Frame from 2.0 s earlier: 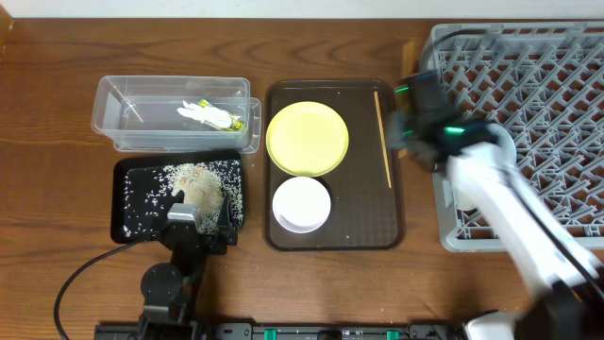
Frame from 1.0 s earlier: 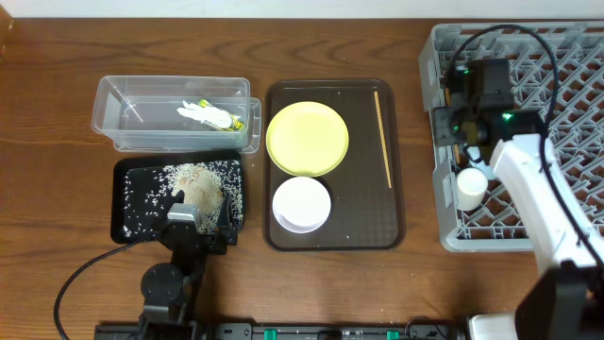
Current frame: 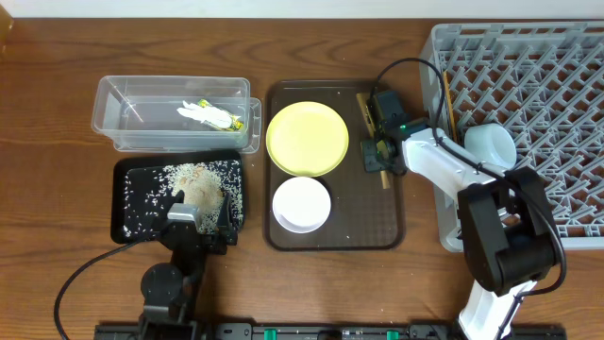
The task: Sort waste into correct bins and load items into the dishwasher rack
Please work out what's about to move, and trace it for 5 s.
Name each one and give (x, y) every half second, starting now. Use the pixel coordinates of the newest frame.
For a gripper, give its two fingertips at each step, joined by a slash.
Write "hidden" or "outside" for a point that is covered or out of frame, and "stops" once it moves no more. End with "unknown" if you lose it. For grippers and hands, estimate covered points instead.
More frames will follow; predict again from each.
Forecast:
wooden chopstick: (374, 141) (434, 90) (452, 82) hidden (452, 119) stops
pale pink bowl: (301, 204) (301, 204) (301, 204) (301, 204) (301, 204) (306, 208) (385, 160) (527, 144) (579, 141) (554, 141) (530, 145)
robot's right gripper: (380, 159)/(380, 159) (423, 121)/(423, 121) (458, 101)/(458, 101) (410, 116)/(430, 114) (324, 200)/(340, 196) (332, 204)/(333, 204) (413, 159)/(413, 159) (591, 148)/(591, 148) (602, 154)/(602, 154) (560, 139)/(570, 140) (462, 118)/(488, 118)

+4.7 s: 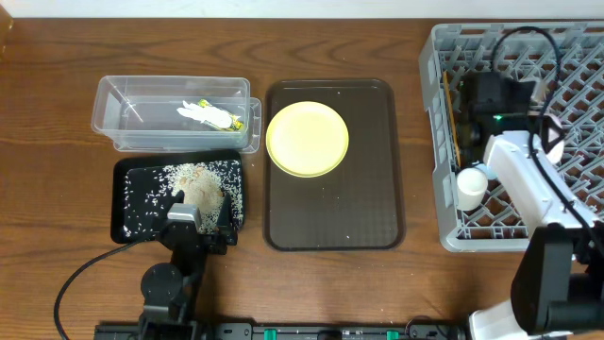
pale pink bowl: (542, 142) (523, 148) (519, 149) (519, 149) hidden hidden (519, 149) stops
yellow plate: (307, 139) (307, 139) (307, 139) (336, 139) (462, 118) (570, 105) (576, 124) stops
robot's right gripper: (542, 135)/(563, 135) (385, 128)/(407, 127) (340, 152)/(357, 154) (364, 160)/(364, 160) (519, 103)/(519, 103) outside outside (576, 107)/(589, 103) (502, 101)/(556, 85) (373, 156)/(427, 141) (357, 185)/(402, 171)

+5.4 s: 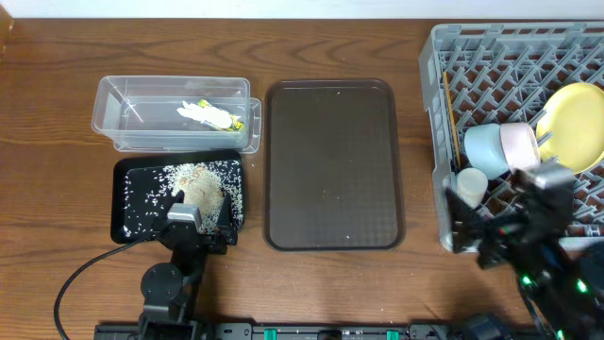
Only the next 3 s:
robot's right gripper: (449, 184)/(513, 171) (462, 206)/(522, 206) (438, 194)/(489, 192) stops

